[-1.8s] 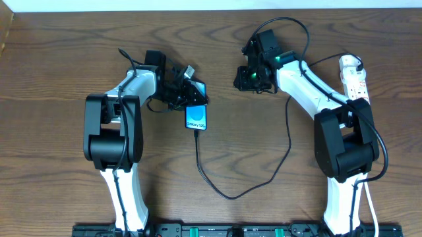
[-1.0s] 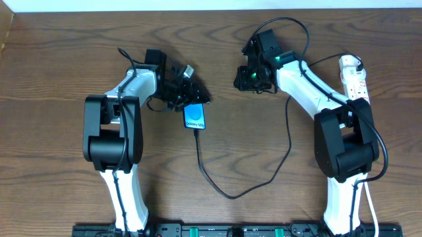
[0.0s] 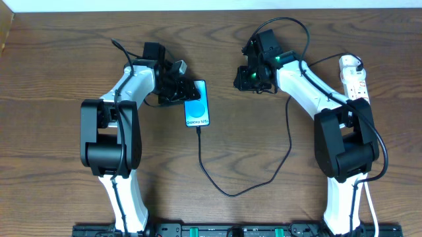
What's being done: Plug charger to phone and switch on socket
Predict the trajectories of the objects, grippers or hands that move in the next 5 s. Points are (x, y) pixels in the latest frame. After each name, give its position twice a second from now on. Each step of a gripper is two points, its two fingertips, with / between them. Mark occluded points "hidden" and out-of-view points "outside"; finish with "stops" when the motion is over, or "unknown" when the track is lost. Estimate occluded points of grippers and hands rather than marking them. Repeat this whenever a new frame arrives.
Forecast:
robot's left gripper: (184, 101)/(199, 98) (179, 99)/(194, 97) (168, 100)/(185, 99) (150, 73)/(171, 72) (138, 70)/(171, 70) stops
robot's right gripper: (236, 84)/(243, 85) (236, 84)/(243, 85) (236, 84)/(243, 85) (238, 86)/(245, 86) (266, 70)/(274, 70) (326, 65)/(333, 67) (347, 62)/(356, 66) (347, 62)/(357, 66) (344, 68)/(354, 72) (358, 69)/(366, 73) (377, 63)/(383, 68)

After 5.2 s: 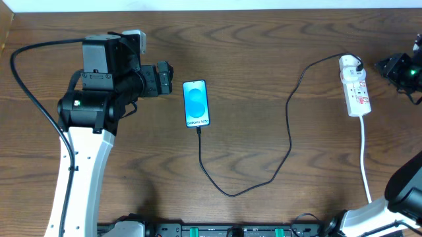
robot's right gripper: (379, 62)/(384, 66) (374, 69)/(378, 74) (372, 73)/(376, 78) (371, 74)/(375, 79) (374, 77)/(374, 77) (376, 76)/(376, 76) (377, 75)/(377, 75) (377, 74)/(377, 74) (377, 76)/(377, 76) (377, 75)/(377, 75) (367, 81)/(367, 81)

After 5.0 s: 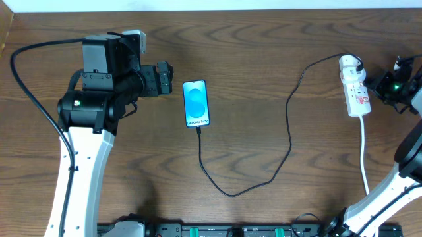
robot's right gripper: (367, 81)/(367, 81) (366, 81)/(366, 81) (365, 81)/(365, 81) (364, 81)/(364, 81) (363, 81)/(363, 81) (363, 82)/(363, 82) (362, 82)/(362, 82) (361, 85)/(361, 85) (362, 85)/(362, 85) (374, 66)/(374, 66) (303, 73)/(304, 73)

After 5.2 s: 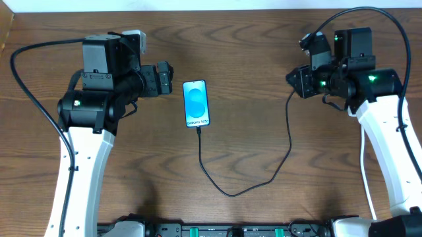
robot's right gripper: (289, 77)/(297, 75) (278, 80)/(309, 72) (279, 81)/(310, 73) (280, 80)/(312, 72) (287, 68)/(321, 60) (300, 84)/(337, 76) (307, 121)/(344, 114) (307, 130)/(344, 123) (307, 135)/(343, 128) stops

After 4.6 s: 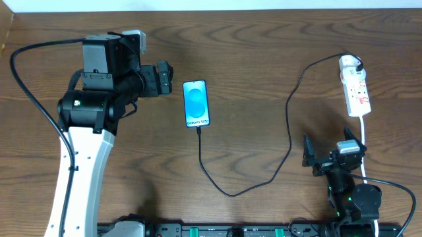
robot's left gripper: (137, 71)/(171, 70) (137, 71)/(171, 70) (137, 73)/(171, 72) (122, 67)/(161, 72) (117, 96)/(155, 102) (119, 119)/(155, 124) (122, 128)/(157, 131) (123, 131)/(157, 134) stops

